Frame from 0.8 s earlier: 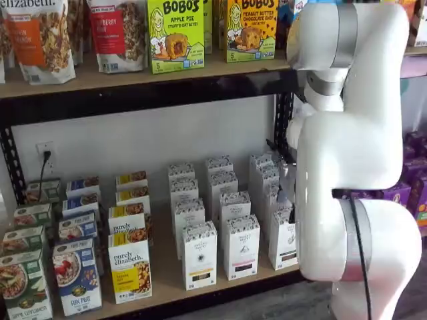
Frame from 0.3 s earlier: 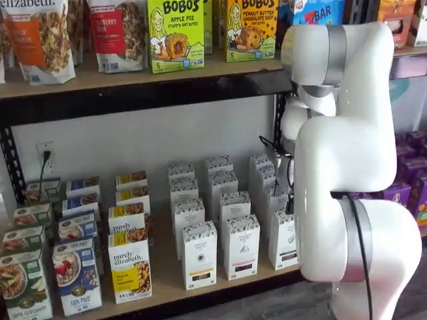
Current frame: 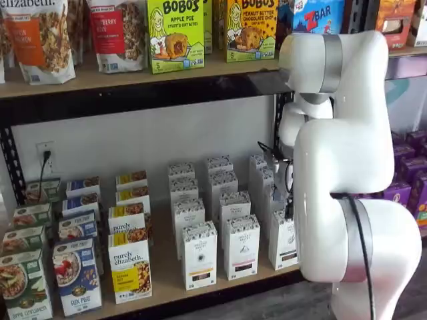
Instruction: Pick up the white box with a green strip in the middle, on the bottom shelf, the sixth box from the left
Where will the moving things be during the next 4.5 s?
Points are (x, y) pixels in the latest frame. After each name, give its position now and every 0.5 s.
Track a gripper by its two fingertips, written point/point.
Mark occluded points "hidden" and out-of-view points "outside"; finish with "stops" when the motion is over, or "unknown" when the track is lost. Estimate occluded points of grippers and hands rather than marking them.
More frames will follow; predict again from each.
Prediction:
gripper: (288, 216)/(277, 201) (288, 222)/(278, 206) (288, 227)/(277, 212) (287, 232)/(277, 217) (287, 232)/(278, 219) (288, 232)/(280, 220) (288, 231)/(281, 221) (288, 232)/(282, 222) (288, 231)/(282, 220) (292, 222)/(285, 212)

